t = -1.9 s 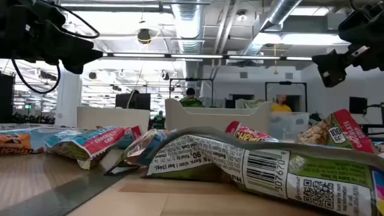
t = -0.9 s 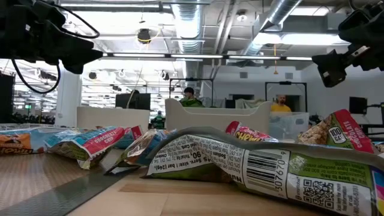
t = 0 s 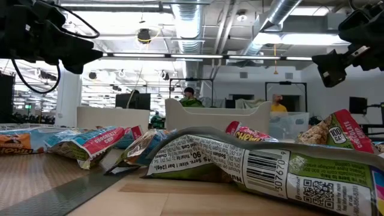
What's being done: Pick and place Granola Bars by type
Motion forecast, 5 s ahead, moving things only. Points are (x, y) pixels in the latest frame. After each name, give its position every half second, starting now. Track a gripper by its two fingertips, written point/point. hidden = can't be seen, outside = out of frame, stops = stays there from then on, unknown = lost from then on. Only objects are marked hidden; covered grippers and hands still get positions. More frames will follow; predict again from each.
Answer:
blue and red chocolate chip granola bar: (114, 137) (114, 137) (114, 137) (114, 137) (114, 137) (114, 137) (119, 132) (123, 127) (147, 73) (178, 11) (175, 38)
robot's left gripper: (102, 54)/(93, 47) (99, 58)/(94, 40) (113, 54)/(111, 43) (137, 75)/(129, 73) (133, 108)/(119, 110) (124, 129)/(109, 133) (126, 141)/(111, 146) (118, 139)/(117, 139) (152, 75)/(151, 75) (186, 5)/(186, 4) (179, 38)/(179, 38)

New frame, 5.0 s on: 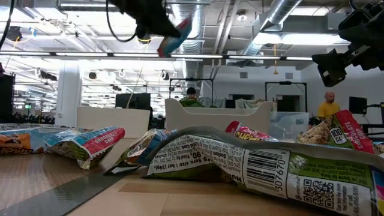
blue and red chocolate chip granola bar: (175, 38) (141, 67) (113, 91) hidden hidden hidden hidden hidden hidden hidden hidden
blue and red chocolate chip granola bar: (85, 145) (85, 145) (85, 145) (85, 145) (85, 145) (85, 145) (85, 145) (85, 145) (85, 145) (77, 144) (74, 143)
robot's left gripper: (179, 38)/(179, 38) (136, 78)/(137, 78) (116, 91)/(116, 91) (113, 91)/(117, 91) (128, 87)/(132, 86) (160, 60)/(159, 53) (151, 17)/(144, 2) (122, 36)/(109, 22) (94, 99)/(66, 94) (84, 149)/(53, 151) (75, 157)/(58, 158)

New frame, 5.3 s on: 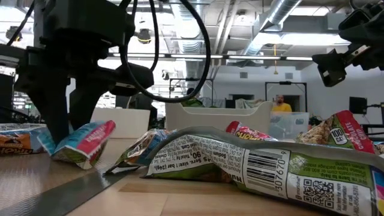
blue and red chocolate chip granola bar: (77, 143) (119, 133) (105, 143) (100, 146) (100, 146) (103, 147) (134, 115) (173, 72) (231, 7) hidden (224, 47)
robot's left gripper: (74, 150)/(70, 150) (168, 14)/(165, 13) (151, 8)/(150, 8) (99, 80)/(92, 79) (128, 126)/(75, 129) (129, 145)/(81, 151) (101, 155)/(83, 157) (125, 128)/(122, 129) outside outside (220, 55)/(220, 55)

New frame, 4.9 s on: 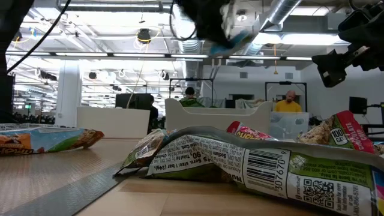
blue and red chocolate chip granola bar: (230, 46) (186, 56) (141, 67) (120, 86) hidden hidden hidden hidden hidden hidden hidden
robot's left gripper: (229, 49)/(229, 49) (171, 71)/(171, 71) (127, 73)/(127, 73) (119, 85)/(119, 85) (111, 113)/(111, 113) (113, 115)/(116, 117) (130, 92)/(134, 91) (141, 35)/(140, 29) outside outside (77, 58)/(79, 52)

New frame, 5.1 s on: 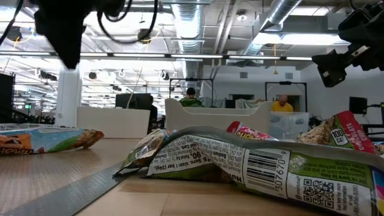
blue and orange granola bar: (44, 141) (44, 141) (44, 141) (43, 142) (124, 86) (198, 33) (230, 11) (219, 49) (198, 72) (185, 85) hidden
robot's left gripper: (71, 70)/(73, 65) (60, 119)/(65, 120) (70, 136)/(75, 139) (61, 149)/(64, 151) (122, 121)/(125, 119) (222, 12)/(225, 4) outside (224, 39)/(226, 36) (207, 66)/(209, 64) (191, 82)/(193, 81) (191, 82)/(194, 79)

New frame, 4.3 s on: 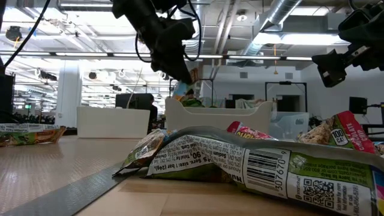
green and orange granola bar: (25, 134) (25, 134) (25, 134) (25, 134) (25, 134) (25, 134) (25, 134) (25, 134) (25, 134) (25, 134) (33, 128)
robot's left gripper: (188, 84)/(190, 83) (192, 82)/(193, 80) (192, 80)/(195, 76) (201, 64)/(204, 54) (175, 30)/outside (105, 58)/(115, 33) (43, 67)/(54, 62) (9, 92)/(21, 91) outside/(11, 135) outside/(9, 141) (9, 140)/(11, 140)

